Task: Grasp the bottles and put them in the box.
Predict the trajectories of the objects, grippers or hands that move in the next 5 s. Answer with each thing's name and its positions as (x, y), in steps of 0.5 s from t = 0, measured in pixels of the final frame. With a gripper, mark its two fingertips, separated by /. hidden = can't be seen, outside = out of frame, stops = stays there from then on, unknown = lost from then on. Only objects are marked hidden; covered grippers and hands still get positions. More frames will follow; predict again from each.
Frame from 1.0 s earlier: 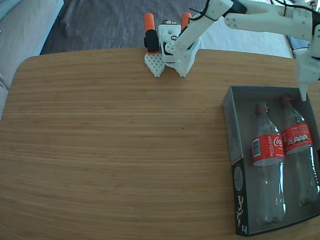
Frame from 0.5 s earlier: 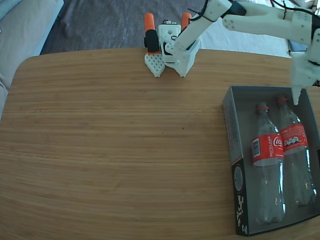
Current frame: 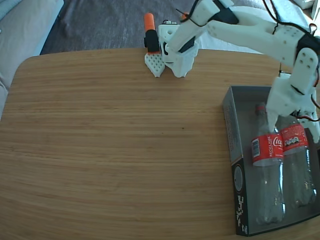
gripper: (276, 130)/(314, 144) (226, 127)/(268, 154) (198, 135)/(215, 147) (182, 123)/(182, 123) (166, 112)/(166, 112) (176, 108)/(176, 108) (175, 108)/(175, 108) (171, 108)/(171, 108) (165, 109)/(165, 109) stops

